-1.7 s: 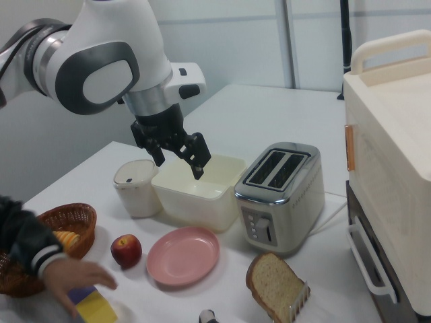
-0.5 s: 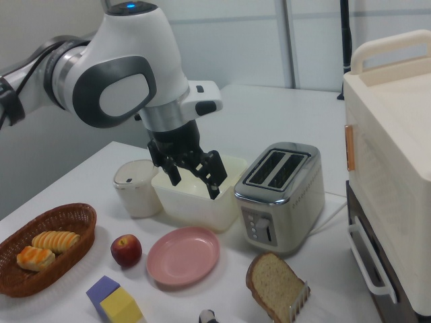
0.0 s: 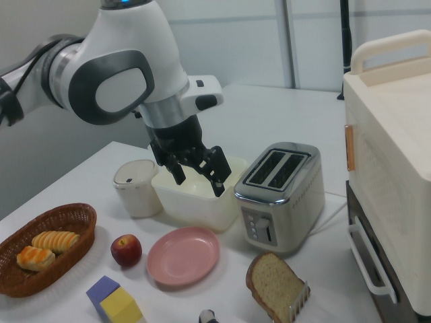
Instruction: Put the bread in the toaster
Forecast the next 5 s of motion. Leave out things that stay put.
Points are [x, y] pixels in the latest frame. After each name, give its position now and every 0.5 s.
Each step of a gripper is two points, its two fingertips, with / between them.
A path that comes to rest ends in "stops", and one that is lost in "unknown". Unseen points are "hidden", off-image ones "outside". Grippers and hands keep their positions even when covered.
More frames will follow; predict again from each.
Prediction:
slice of bread: [277, 288] [277, 288] [277, 288] [277, 288] [277, 288] [277, 288] [278, 288] [279, 288] [280, 286] [280, 255] [281, 224]
gripper: [221, 193]/[185, 183] [239, 209]/[203, 200] [254, 227]/[218, 219] [268, 253]/[232, 246] [272, 269]/[237, 262] [278, 278]/[242, 272] [281, 280]/[246, 274] [272, 280]/[265, 278] [273, 277]/[268, 276] [278, 258]/[273, 257] [281, 229]/[275, 228]

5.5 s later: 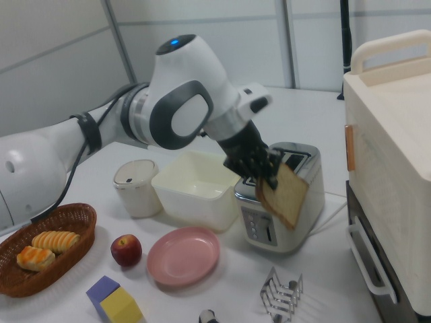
slice of bread: [282, 195] [264, 159] [254, 146] [252, 150] [250, 150] [248, 147] [247, 144] [247, 144] [248, 152] [250, 159] [258, 165]
gripper: [276, 187]/[270, 188] [253, 145]/[248, 145] [248, 139]/[244, 139] [243, 147]/[238, 147] [241, 148]/[236, 148] [241, 146]/[236, 146] [239, 137]/[235, 137] [241, 141]/[236, 141] [241, 148]/[237, 149] [244, 159]/[239, 159] [257, 159]/[236, 161]

